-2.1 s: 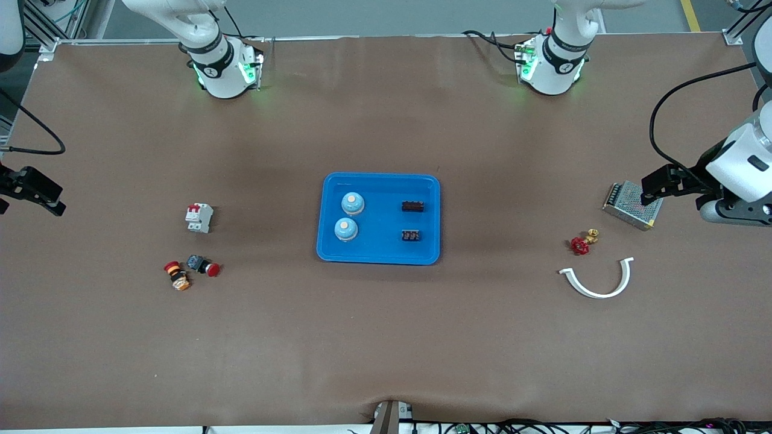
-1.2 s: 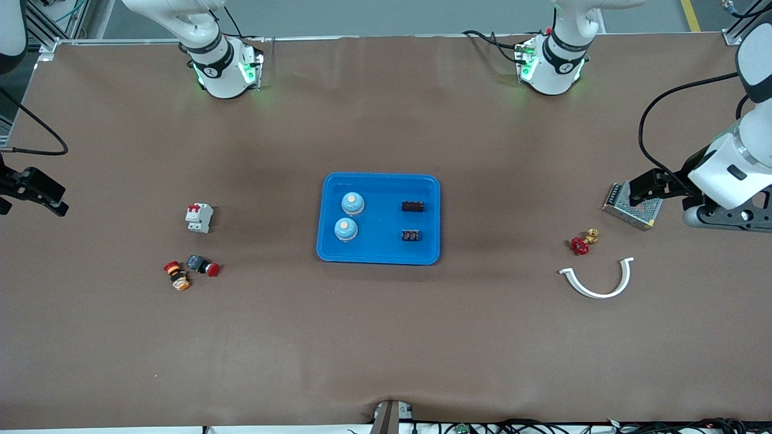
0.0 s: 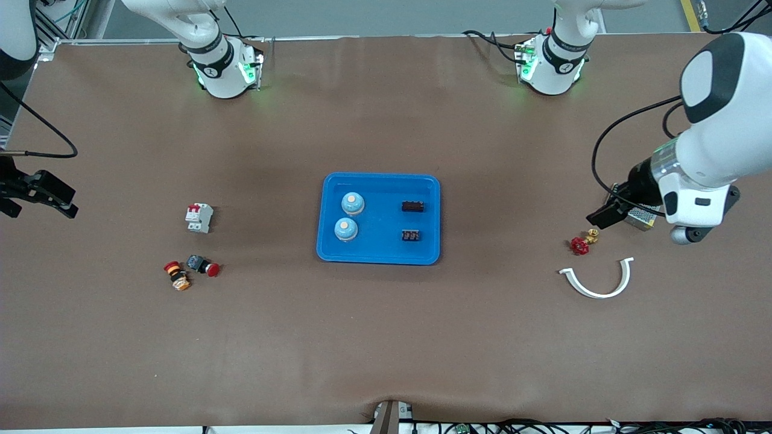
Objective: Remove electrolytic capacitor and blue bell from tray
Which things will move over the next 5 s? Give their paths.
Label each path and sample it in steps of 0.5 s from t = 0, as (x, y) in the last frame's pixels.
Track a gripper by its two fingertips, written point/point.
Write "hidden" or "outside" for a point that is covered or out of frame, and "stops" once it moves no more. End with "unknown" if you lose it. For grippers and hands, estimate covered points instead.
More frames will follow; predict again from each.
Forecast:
robot's left gripper: (592, 220)/(620, 193) (536, 233)/(551, 200) (483, 225)/(492, 191) (463, 218)/(469, 186) (448, 214)/(451, 182) (429, 205)/(431, 175) (424, 211)/(425, 183) (417, 216)/(419, 188) (412, 218)/(415, 190) (411, 222)/(414, 194) (411, 225)/(414, 197)
robot's right gripper: (20, 213)/(73, 214) (72, 216)/(121, 213) (236, 211)/(278, 215) (304, 229)/(340, 231) (314, 230)/(349, 230) (317, 230)/(351, 230) (328, 234)/(361, 233) stops

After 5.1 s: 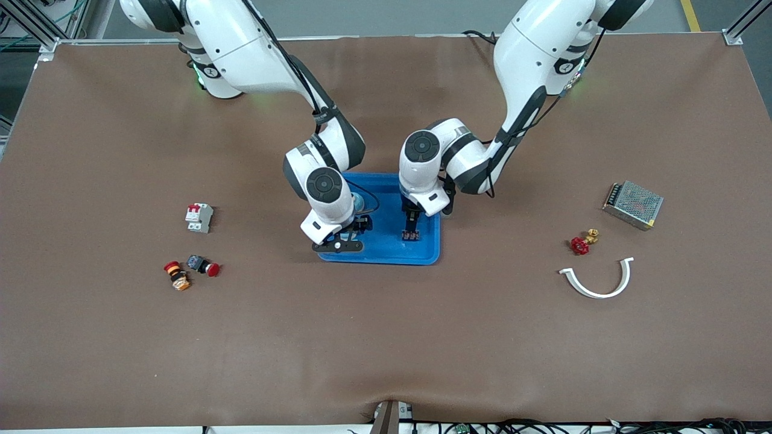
blue bell: (346, 229) (346, 229) (346, 229) (301, 235) (224, 242) (143, 250) (120, 246) (138, 235) (147, 230) (151, 229) (154, 230)
dark cylindrical capacitor: (413, 206) (413, 206) (413, 206) (412, 202) (414, 197) hidden hidden hidden hidden (517, 176) (521, 178)
robot's left gripper: (411, 225)/(414, 198) (411, 219)/(413, 208) (412, 218)/(414, 207) (414, 210)/(415, 199) (417, 204)/(419, 193) (436, 197)/(442, 186) (459, 179)/(470, 172) (490, 166)/(502, 162) (510, 172)/(523, 171) (508, 177)/(521, 178) (521, 180)/(533, 181)
robot's right gripper: (331, 231)/(361, 230) (331, 232)/(361, 231) (336, 233)/(356, 232) (316, 236)/(339, 234) (214, 248)/(238, 239) (128, 263)/(152, 249) (94, 259)/(116, 244) (128, 241)/(148, 228) (138, 237)/(157, 224) (141, 237)/(160, 224) (144, 237)/(163, 224)

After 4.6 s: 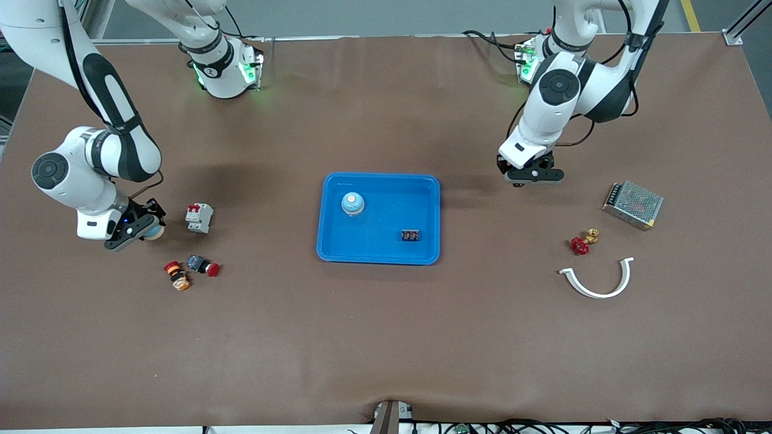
dark cylindrical capacitor: (517, 176) (523, 178) (522, 181) (505, 185) (495, 187) (493, 187) (494, 187) (498, 189) (501, 190) (503, 191) (507, 194)
robot's left gripper: (511, 178)/(523, 179) (522, 180)/(535, 181) (516, 183)/(528, 184) (501, 187)/(512, 188) (484, 189)/(495, 190) (482, 190)/(493, 191) (484, 190)/(495, 192) (488, 191)/(499, 193) (492, 193)/(503, 195) stops
robot's right gripper: (142, 237)/(160, 224) (145, 237)/(164, 224) (149, 240)/(167, 227) (138, 245)/(165, 226) (89, 242)/(126, 223) (181, 226)/(221, 219) (272, 217)/(310, 218) (304, 212)/(339, 214) (326, 199)/(358, 200) (341, 193)/(372, 193) (340, 201)/(370, 201)

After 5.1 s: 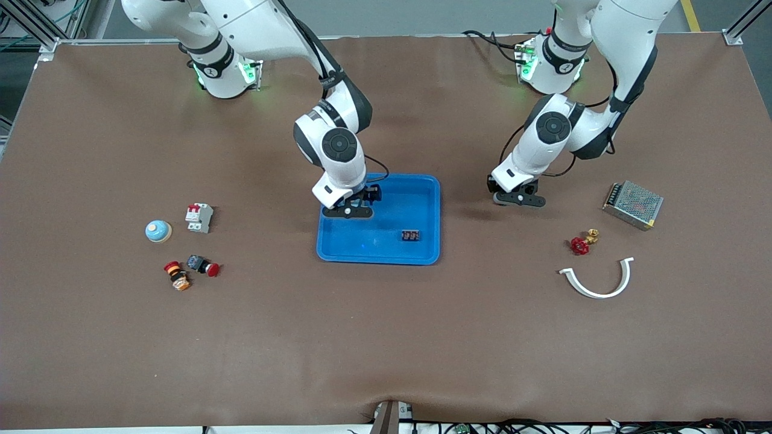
blue bell: (352, 203) (352, 203) (352, 203) (345, 207) (300, 214) (252, 226) (240, 231) stops
robot's left gripper: (496, 196)/(508, 198) (490, 196)/(519, 198) (497, 200)/(529, 196) (485, 211)/(513, 197) (462, 231)/(478, 205) (453, 237)/(462, 208) (447, 253)/(446, 222) (427, 253)/(427, 223) (416, 251)/(419, 223) stops
robot's right gripper: (339, 201)/(370, 202) (337, 204)/(367, 204) (340, 206)/(362, 206) (339, 207)/(360, 207) (288, 210)/(312, 206) (230, 228)/(254, 220) (216, 237)/(239, 228) (223, 237)/(245, 228) (227, 237)/(249, 228) (233, 239)/(253, 231) (224, 243)/(254, 230)

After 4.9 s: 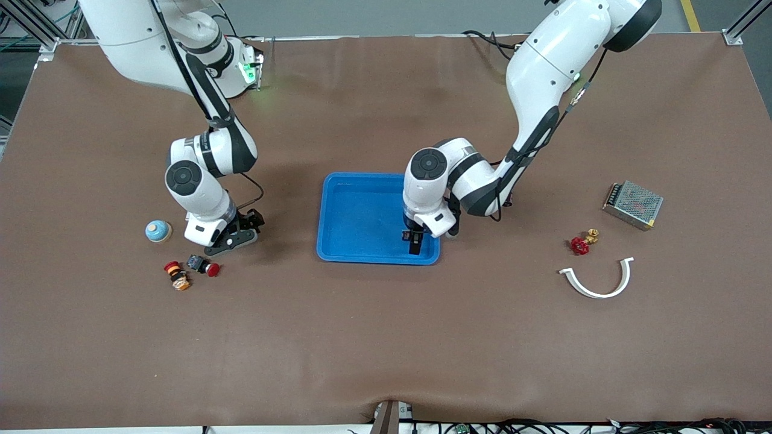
small black ribbed component: (411, 235) (411, 235) (411, 235) (411, 235) (413, 236) hidden hidden hidden hidden hidden (556, 209)
robot's left gripper: (413, 249)/(416, 220) (410, 245)/(413, 217) (410, 242)/(411, 223) (410, 241)/(412, 230) (416, 241)/(420, 231) (421, 236)/(427, 226) (439, 221)/(448, 213) (473, 210)/(484, 205) (489, 201)/(501, 198) (511, 201)/(522, 200) (550, 209)/(562, 210)
robot's right gripper: (226, 243)/(256, 231) (188, 222)/(224, 209) (111, 190)/(155, 180) (11, 176)/(63, 173) (31, 189)/(81, 185) (35, 191)/(83, 190) (18, 190)/(69, 189) (17, 185)/(67, 183) (19, 178)/(67, 177) stops

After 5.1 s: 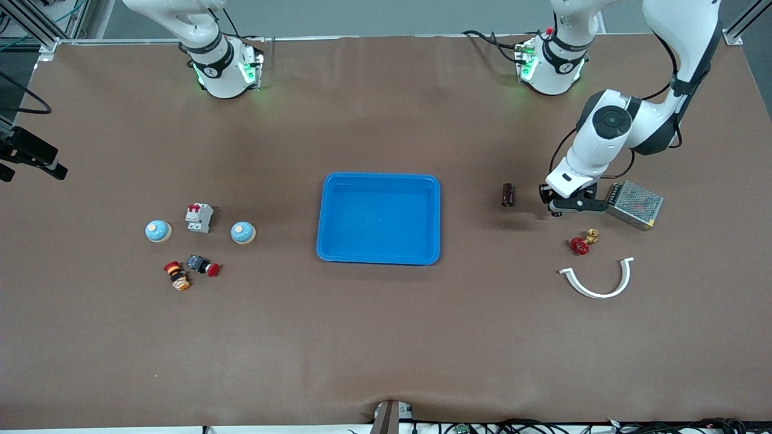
robot's left gripper: (550, 208)/(562, 209) (545, 203)/(556, 204) (540, 200)/(551, 201) (539, 199)/(550, 201) (539, 199)/(553, 201) (533, 199)/(564, 202) (544, 213)/(576, 213) (562, 228)/(596, 226) (584, 231)/(622, 229) (607, 231)/(646, 227) (630, 202)/(670, 197)
robot's right gripper: (15, 177)/(64, 175) (18, 175)/(67, 173) (15, 177)/(65, 170) (6, 177)/(58, 170) outside/(46, 177) (4, 177)/(56, 179) (5, 183)/(56, 187) (3, 181)/(54, 186) (8, 178)/(58, 183) stops

